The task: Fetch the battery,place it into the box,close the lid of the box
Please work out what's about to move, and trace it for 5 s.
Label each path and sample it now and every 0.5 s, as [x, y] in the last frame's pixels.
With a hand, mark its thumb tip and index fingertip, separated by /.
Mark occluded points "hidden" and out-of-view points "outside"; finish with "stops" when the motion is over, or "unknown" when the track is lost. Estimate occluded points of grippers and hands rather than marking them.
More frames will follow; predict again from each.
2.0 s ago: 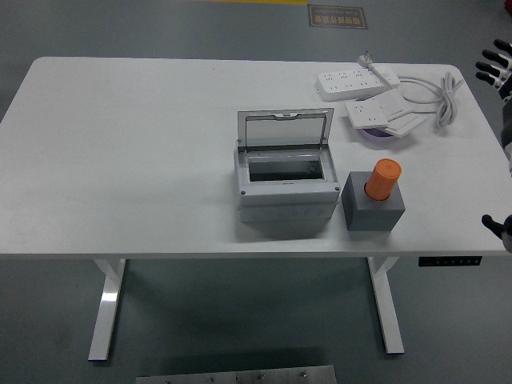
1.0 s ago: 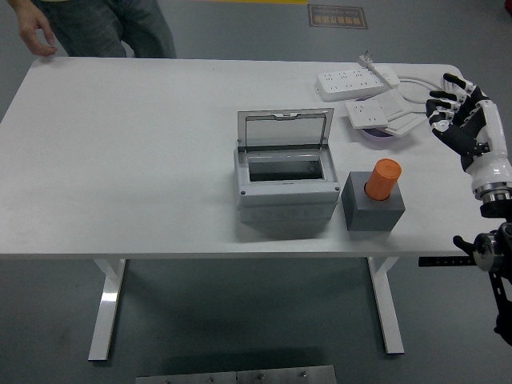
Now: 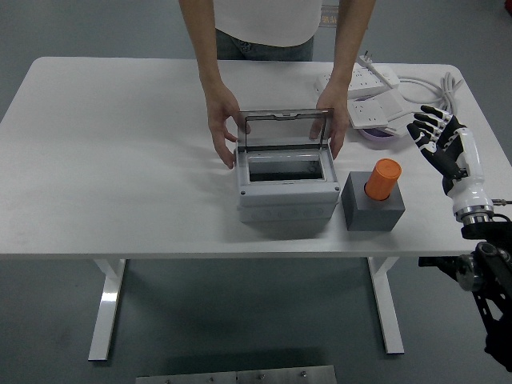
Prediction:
orange cylindrical battery: [382, 180] [382, 180] [382, 180] [382, 180] [382, 180] [382, 180] [384, 180] [388, 181] [389, 182] [390, 177] [397, 150]
black and white robot hand: [409, 126]/[422, 108] [390, 142]/[403, 124] [375, 154]/[389, 135] [372, 160]/[387, 140] [369, 165]/[385, 143] [367, 169]/[382, 146] [371, 169]/[382, 152] [377, 167]/[380, 160] [378, 166]/[381, 162] [381, 166]/[378, 160] [382, 138]/[380, 130]

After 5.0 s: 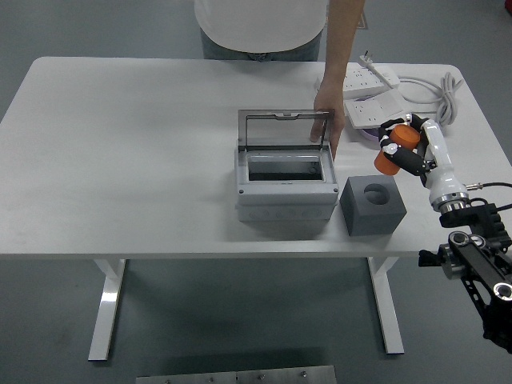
orange cylindrical battery: [397, 150] [379, 131] [343, 134] [310, 147] [300, 154] [295, 158] [294, 160] [295, 163] [295, 165] [297, 163] [299, 162]
black and white robot hand: [382, 138]/[380, 130] [354, 125]/[353, 118] [317, 131]/[316, 123] [284, 146]/[283, 138] [274, 153]/[273, 144] [268, 157]/[267, 149] [266, 160]/[265, 150] [264, 165]/[261, 147] [261, 167]/[261, 147] [263, 164]/[264, 144] [264, 161]/[266, 142]
human hand on the left: outside outside [243, 108]/[211, 150] [247, 128]/[227, 158] [249, 140]/[233, 161] stops

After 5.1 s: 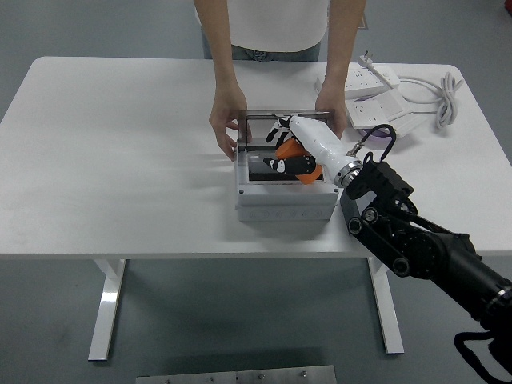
orange cylindrical battery: [299, 162] [301, 162] [291, 175] [280, 179] stops
black and white robot hand: [264, 160]/[266, 142] [264, 161]/[266, 144] [258, 165]/[265, 140] [261, 158]/[273, 134] [273, 153]/[284, 134] [296, 136]/[291, 125] [301, 87]/[298, 76] [297, 89]/[292, 77] [269, 95]/[281, 102] [266, 97]/[278, 104] [269, 105]/[282, 111]

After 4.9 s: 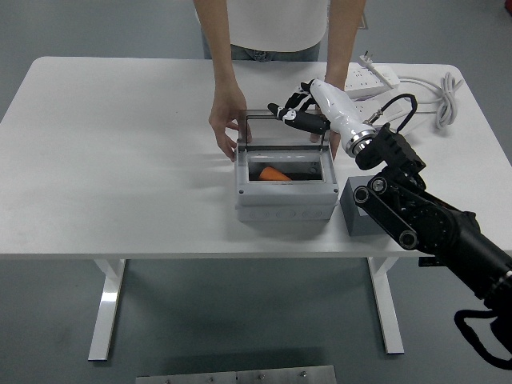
transparent hinged box lid: [284, 130] [284, 130] [284, 130] [285, 133] [285, 137] [285, 142] [285, 146] [289, 163] stops
black and white robot hand: [269, 106]/[281, 114] [269, 104]/[285, 101] [268, 110]/[284, 105] [266, 119]/[282, 113] [265, 120]/[282, 113] [265, 125]/[283, 118] [264, 130]/[285, 127] [263, 136]/[289, 134] [278, 124]/[304, 122] [346, 86]/[358, 97] [396, 76]/[388, 92]
human hand on the left: [249, 141]/[234, 161] [249, 141]/[234, 161] [249, 141]/[234, 161] [249, 141]/[234, 161] [249, 141]/[234, 162] [249, 141]/[233, 162] [250, 140]/[233, 162] [251, 141]/[233, 162] [251, 133]/[227, 159] [173, 41]/[168, 59] outside

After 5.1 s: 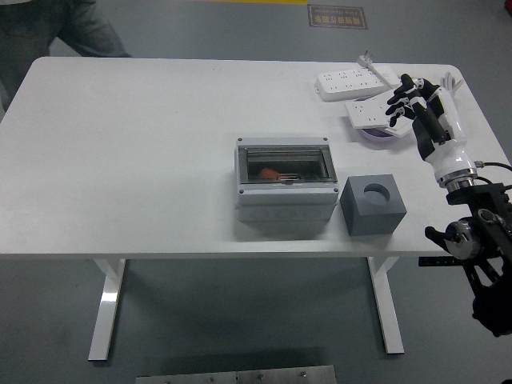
black and white robot hand: [405, 76]/[393, 92] [469, 89]/[446, 51] [495, 43]/[460, 42] [503, 30]/[460, 31] [499, 24]/[469, 21] [508, 35]/[474, 31] [508, 29]/[476, 29] [510, 29]/[489, 26] [510, 37]/[498, 33] [510, 32]/[506, 33] [510, 24]/[510, 23]

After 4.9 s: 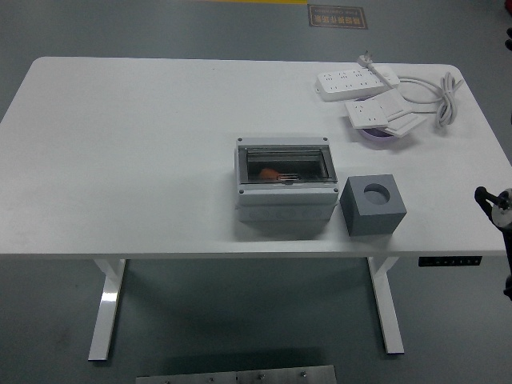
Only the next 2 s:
black and white robot hand: [510, 24]/[510, 23] [510, 23]/[510, 22] [510, 24]/[510, 25] [510, 28]/[509, 28] [510, 34]/[510, 34]

